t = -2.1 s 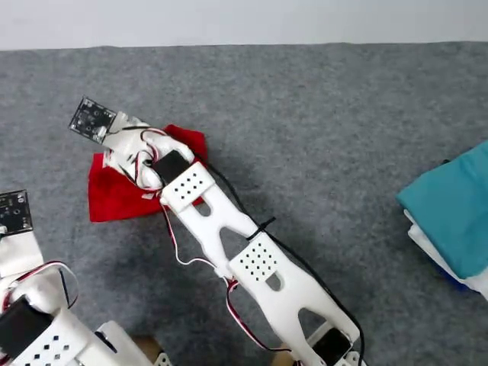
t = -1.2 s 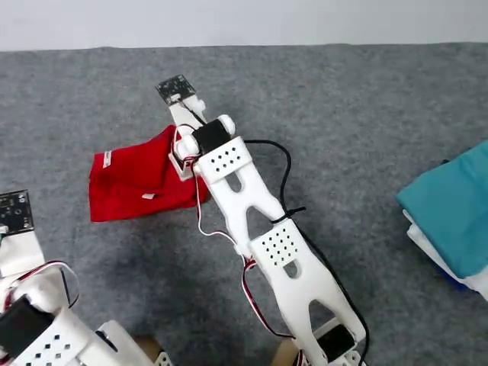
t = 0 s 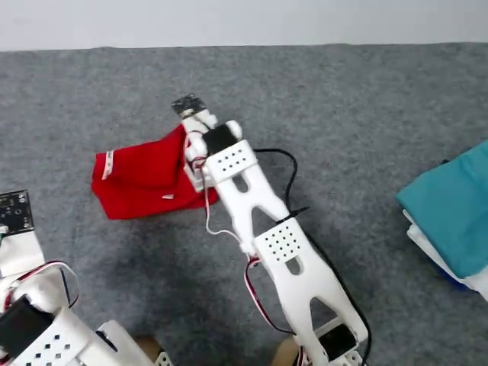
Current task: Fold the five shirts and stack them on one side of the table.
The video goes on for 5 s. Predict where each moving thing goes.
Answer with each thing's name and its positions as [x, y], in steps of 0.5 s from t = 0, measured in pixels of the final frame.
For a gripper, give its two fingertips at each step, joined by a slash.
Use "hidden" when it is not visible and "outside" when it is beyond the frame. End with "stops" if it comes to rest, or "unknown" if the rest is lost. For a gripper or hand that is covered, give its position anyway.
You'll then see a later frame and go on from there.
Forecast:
red shirt: [159, 176] [180, 184] [218, 212] stops
left gripper: [44, 261]/[37, 262] [44, 261]/[37, 262] [44, 261]/[37, 262] [48, 258]/[40, 259] [64, 230]/[56, 229] [122, 192]/[112, 187] [227, 189]/[213, 177] [244, 204]/[225, 184] [243, 202]/[226, 183] [236, 201]/[230, 194] [232, 184]/[227, 180]
right gripper: [191, 145]/[197, 141] [213, 161]/[219, 157] [252, 191]/[258, 188] [246, 186]/[262, 177] [284, 187]/[303, 178] [362, 210]/[382, 208] [409, 239]/[429, 244] stops

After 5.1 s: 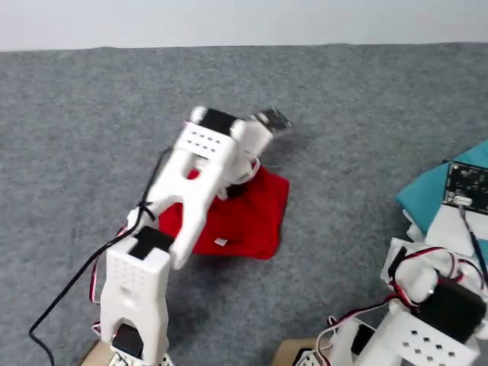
red shirt: [222, 210] [219, 206] [214, 202] [209, 199] [210, 201] [212, 204] [212, 204] [212, 205] [212, 205] stops
left gripper: [231, 181]/[226, 176] [191, 152]/[186, 148] [183, 152]/[178, 148] [170, 143]/[164, 138] [172, 144]/[163, 135] [173, 146]/[162, 132] [174, 182]/[157, 159] [176, 197]/[159, 174] [179, 206]/[163, 184] [179, 210]/[168, 194] [172, 220]/[167, 214]
right gripper: [410, 241]/[430, 245] [410, 241]/[430, 245] [409, 242]/[429, 245] [406, 244]/[426, 247] [406, 244]/[426, 247] [406, 244]/[426, 247] [406, 244]/[425, 247] [404, 245]/[424, 248] [402, 246]/[422, 249] stops

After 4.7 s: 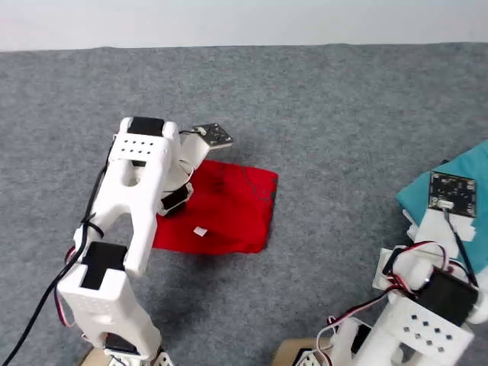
left gripper: [176, 204]/[170, 197] [170, 231]/[165, 225] [162, 230]/[155, 218] [161, 209]/[148, 193] [161, 197]/[148, 183] [174, 194]/[160, 180] [171, 190]/[161, 178] [174, 184]/[165, 173] [180, 177]/[171, 167] [174, 166]/[166, 157] [180, 166]/[172, 157]
right gripper: [400, 247]/[420, 250] [400, 247]/[420, 250] [400, 247]/[420, 250] [400, 247]/[420, 250] [400, 247]/[420, 250] [400, 247]/[420, 250] [400, 247]/[420, 250] [396, 245]/[416, 247] [391, 242]/[411, 244] stops

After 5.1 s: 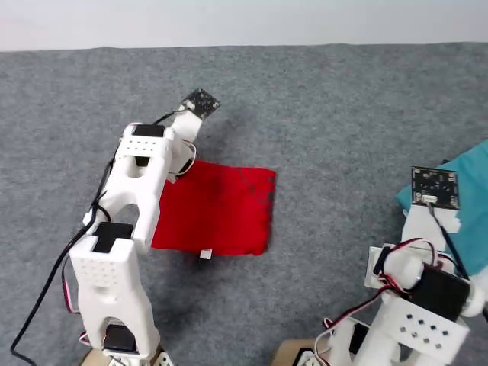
red shirt: [210, 209] [210, 209] [210, 209] [210, 209] [210, 209] [210, 208] [211, 207] [214, 204] [235, 193] [260, 178] [270, 172]
left gripper: [182, 166]/[175, 157] [174, 160]/[165, 152] [113, 135]/[103, 132] [50, 152]/[39, 154] [39, 154]/[28, 157] [41, 157]/[31, 160] [43, 161]/[33, 164] [45, 165]/[34, 168] stops
right gripper: [390, 242]/[409, 243] [390, 242]/[409, 243] [364, 231]/[383, 231] [305, 207]/[326, 206] [252, 199]/[276, 199] [240, 199]/[259, 199] [236, 201]/[249, 201] [238, 199]/[246, 199] [273, 175]/[280, 175] [299, 156]/[305, 151] [309, 140]/[320, 132]

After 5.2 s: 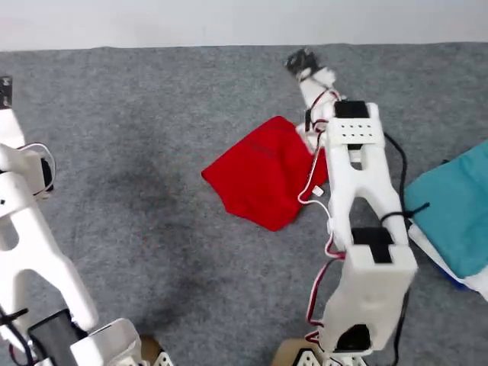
red shirt: [270, 172] [270, 172] [270, 172] [270, 172] [270, 172] [270, 172] [271, 170] [274, 165] [269, 160] stops
stack of folded teal, white and blue shirts: [467, 220] [467, 220] [467, 220] [467, 220] [467, 220] [467, 220] [466, 219] [463, 218] [455, 215] stops
left gripper: [43, 166]/[32, 169] [45, 170]/[34, 172] [45, 170]/[34, 172] [47, 172]/[36, 174] [48, 172]/[38, 174] [50, 173]/[39, 175] [51, 173]/[41, 174] [54, 172]/[44, 173] [62, 169]/[52, 169] stops
right gripper: [309, 135]/[324, 126] [317, 140]/[343, 143] [287, 172]/[321, 181] [266, 161]/[309, 172] [268, 165]/[311, 177] [270, 169]/[314, 182] [272, 170]/[305, 181] [284, 166]/[303, 173] [287, 164]/[296, 168] [286, 164]/[293, 167] [284, 163]/[291, 166]

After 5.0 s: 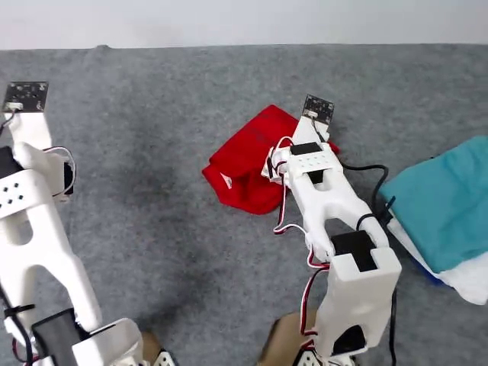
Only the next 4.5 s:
red shirt: [268, 159] [267, 158] [279, 157] [316, 155] [359, 153] [402, 152] [443, 160] [460, 181] [460, 200] [460, 206]
left gripper: [64, 169]/[53, 169] [64, 169]/[53, 169] [64, 169]/[53, 169] [69, 168]/[58, 167] [74, 166]/[63, 166] [79, 166]/[68, 165] [81, 169]/[70, 169] [81, 169]/[70, 169] [81, 169]/[70, 169] [83, 173]/[72, 173]
right gripper: [284, 163]/[291, 166] [284, 155]/[292, 158] [297, 148]/[305, 151] [331, 145]/[339, 148] [370, 142]/[377, 146] [409, 142]/[416, 146] [449, 152]/[455, 156] [475, 175]/[480, 180] [480, 211]/[485, 218] outside

